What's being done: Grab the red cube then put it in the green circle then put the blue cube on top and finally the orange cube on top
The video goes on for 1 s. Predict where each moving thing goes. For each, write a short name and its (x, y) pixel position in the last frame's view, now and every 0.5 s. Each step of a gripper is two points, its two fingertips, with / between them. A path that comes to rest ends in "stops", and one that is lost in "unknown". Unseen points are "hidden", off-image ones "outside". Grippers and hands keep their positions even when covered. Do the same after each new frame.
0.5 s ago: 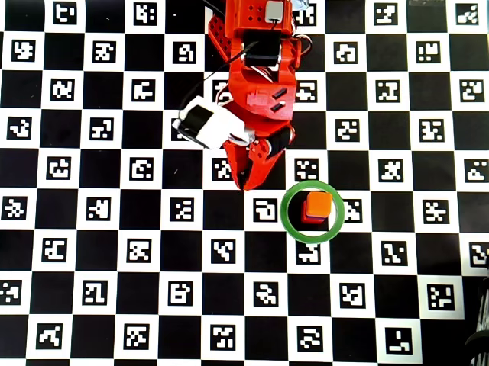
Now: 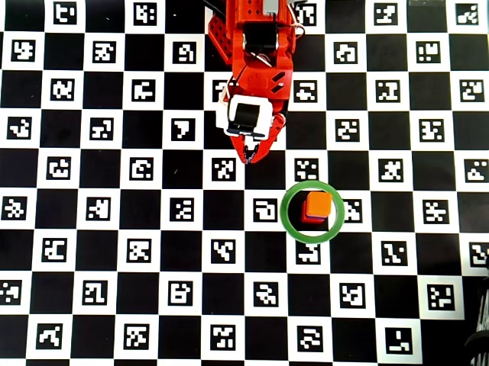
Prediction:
red robot gripper: (246, 163)/(251, 163) (251, 136)/(255, 136) (251, 136)/(255, 136)

